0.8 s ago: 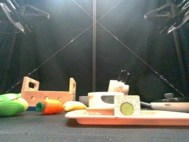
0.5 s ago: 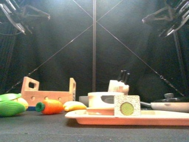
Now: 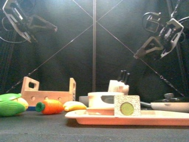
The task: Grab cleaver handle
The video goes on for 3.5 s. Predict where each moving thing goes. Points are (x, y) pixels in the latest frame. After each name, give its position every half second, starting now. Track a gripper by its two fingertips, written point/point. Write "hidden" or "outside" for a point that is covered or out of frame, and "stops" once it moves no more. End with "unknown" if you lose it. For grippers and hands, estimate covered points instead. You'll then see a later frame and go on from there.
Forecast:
robot's left gripper: (55, 27)/(55, 27) (56, 30)/(56, 30) (56, 30)/(56, 30) (56, 30)/(56, 30) (55, 32)/(55, 32) stops
robot's right gripper: (137, 55)/(137, 56) (138, 82)/(138, 83) (140, 93)/(138, 96) (141, 95)/(137, 99) (140, 98)/(136, 101) (141, 105)/(137, 106) (139, 106)/(137, 106) (137, 96)/(134, 97)

